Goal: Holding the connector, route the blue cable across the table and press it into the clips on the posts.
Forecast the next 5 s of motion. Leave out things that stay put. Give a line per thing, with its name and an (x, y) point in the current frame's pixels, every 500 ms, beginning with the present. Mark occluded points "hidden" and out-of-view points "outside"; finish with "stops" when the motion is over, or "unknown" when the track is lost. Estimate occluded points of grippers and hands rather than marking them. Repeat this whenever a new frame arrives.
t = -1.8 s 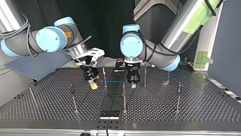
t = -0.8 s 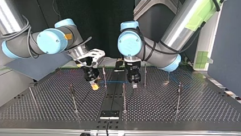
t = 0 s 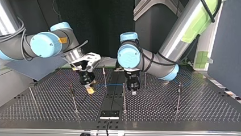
blue cable with connector: (140, 78) (138, 78) (137, 79) (137, 79) (137, 79) (137, 78) (136, 78) (135, 78) stops
robot's left gripper: (134, 94) (137, 95) (136, 95) (138, 96) (139, 94) (139, 91) (133, 82) (123, 78) (109, 74) (105, 77) (107, 81)
robot's right gripper: (93, 88) (91, 88) (86, 89) (87, 89) (88, 89) (88, 89) (87, 89) (85, 89) (83, 89) stops

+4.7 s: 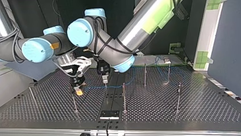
robot's left gripper: (105, 79) (109, 83) (110, 87) (110, 90) (107, 92) (111, 90) (114, 87) (113, 85) (114, 82) (114, 75) (116, 68)
robot's right gripper: (83, 89) (81, 89) (80, 89) (80, 89) (80, 89) (81, 89) (82, 85) (85, 80) (81, 76) (84, 66) (84, 59)

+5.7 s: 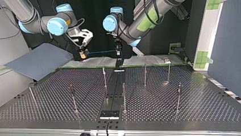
robot's left gripper: (119, 54) (115, 57) (114, 62) (112, 67) (112, 70) (113, 76) (113, 77) (116, 73) (116, 70) (107, 65) (102, 61)
robot's right gripper: (85, 54) (83, 59) (82, 60) (79, 62) (77, 63) (75, 66) stops

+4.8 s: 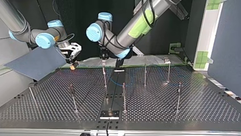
robot's left gripper: (104, 62) (101, 59) (97, 58) (94, 62) (94, 65) (93, 68) (93, 74) (95, 71) (94, 72) (93, 69) (92, 70)
robot's right gripper: (75, 65) (74, 66) (73, 66) (72, 66) (72, 66) (72, 66) (72, 66) stops

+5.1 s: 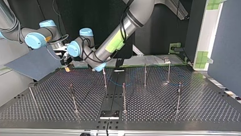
blue cable with connector: (130, 75) (129, 75) (127, 75) (124, 75) (120, 76) (119, 76) (117, 77) (117, 77) stops
robot's left gripper: (93, 71) (96, 72) (93, 74) (91, 76) (88, 78) (84, 80) (78, 83) (80, 85) (81, 88) (84, 90) (85, 93)
robot's right gripper: (70, 67) (70, 68) (67, 70) (62, 72) (54, 75) (52, 77) (49, 80) (50, 80) (47, 84) (47, 86) (48, 88)

